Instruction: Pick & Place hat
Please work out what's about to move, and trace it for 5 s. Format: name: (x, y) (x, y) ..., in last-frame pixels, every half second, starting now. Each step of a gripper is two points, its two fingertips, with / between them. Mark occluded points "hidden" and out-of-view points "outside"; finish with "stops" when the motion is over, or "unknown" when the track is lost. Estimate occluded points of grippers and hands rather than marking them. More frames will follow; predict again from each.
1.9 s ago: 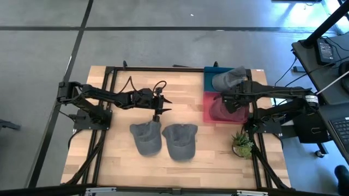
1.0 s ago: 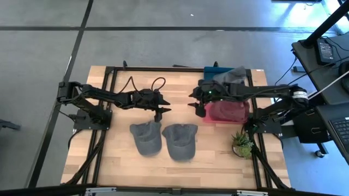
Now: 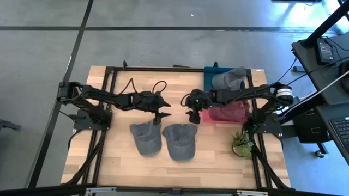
gray baseball cap: (181, 141) (181, 141) (181, 141) (181, 138) (181, 134) (182, 132) (183, 131) (183, 128) (198, 96) (214, 77) (223, 78)
robot's left gripper: (171, 106)/(171, 114) (174, 115)/(174, 124) (178, 121)/(178, 129) (177, 120)/(177, 124) (178, 120)/(178, 121) (183, 114)/(183, 114) (184, 113)/(184, 113) (183, 109)/(183, 111) (167, 90)/(168, 94) stops
robot's right gripper: (186, 113)/(187, 106) (186, 113)/(187, 106) (186, 113)/(187, 106) (186, 113)/(187, 106) (186, 118)/(187, 112) (185, 119)/(185, 112) (185, 118)/(185, 117) (185, 117)/(185, 115) (193, 93)/(193, 91) (220, 67)/(221, 66) (224, 65)/(225, 64)

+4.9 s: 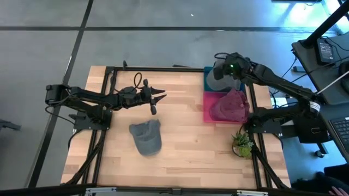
gray baseball cap: (146, 137) (146, 137) (146, 137) (146, 137) (146, 137) (146, 137) (146, 137) (146, 136) (147, 135) (149, 132) (152, 128)
robot's left gripper: (165, 91)/(166, 94) (165, 92)/(166, 95) (165, 92)/(166, 95) (165, 92)/(166, 95) (165, 92)/(166, 95) (165, 106)/(165, 110) (140, 123)/(142, 125) (137, 124)/(139, 127) (140, 120)/(142, 123) (140, 120)/(141, 123) (145, 112)/(147, 115)
robot's right gripper: (224, 64)/(225, 64) (226, 69)/(227, 68) (237, 70)/(238, 69) (238, 76)/(242, 75) (234, 71)/(243, 67) (205, 83)/(211, 76) (195, 94)/(199, 87) stops

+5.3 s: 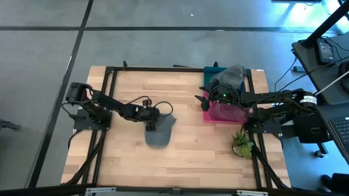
gray baseball cap: (159, 130) (161, 133) (166, 131) (170, 127) (173, 123) (175, 122) (175, 121) (200, 87) (216, 76) (223, 68) (224, 75)
robot's left gripper: (154, 114)/(154, 118) (160, 120)/(160, 120) (170, 114)/(170, 114) (174, 105)/(174, 105) (176, 104)/(176, 104) (177, 105)/(177, 105) (177, 103)/(178, 106) (169, 95)/(171, 100) (166, 90)/(168, 94) stops
robot's right gripper: (195, 96)/(199, 88) (195, 96)/(199, 88) (193, 104)/(195, 96) (192, 108)/(193, 101) (184, 113)/(186, 106) (181, 113)/(182, 110) (182, 112)/(182, 111) (193, 91)/(193, 90) (214, 68)/(215, 67) (221, 62)/(222, 62) (220, 66)/(221, 66)

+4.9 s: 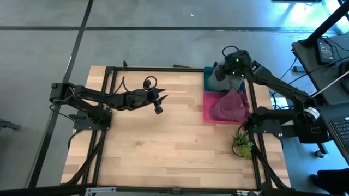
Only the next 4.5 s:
robot's left gripper: (166, 90)/(168, 95) (165, 90)/(167, 94) (165, 89)/(167, 94) (165, 89)/(167, 94) (155, 86)/(158, 90) (142, 88)/(145, 92) (135, 86)/(138, 90) (128, 86)/(131, 89) (129, 86)/(132, 89) (131, 88)/(133, 91)
robot's right gripper: (220, 66)/(220, 66) (231, 71)/(232, 70) (233, 73)/(234, 72) (230, 74)/(237, 70) (209, 84)/(217, 77) (206, 114)/(206, 103) (212, 115)/(212, 105) (215, 116)/(214, 106) (218, 115)/(218, 104) (218, 114)/(218, 103)

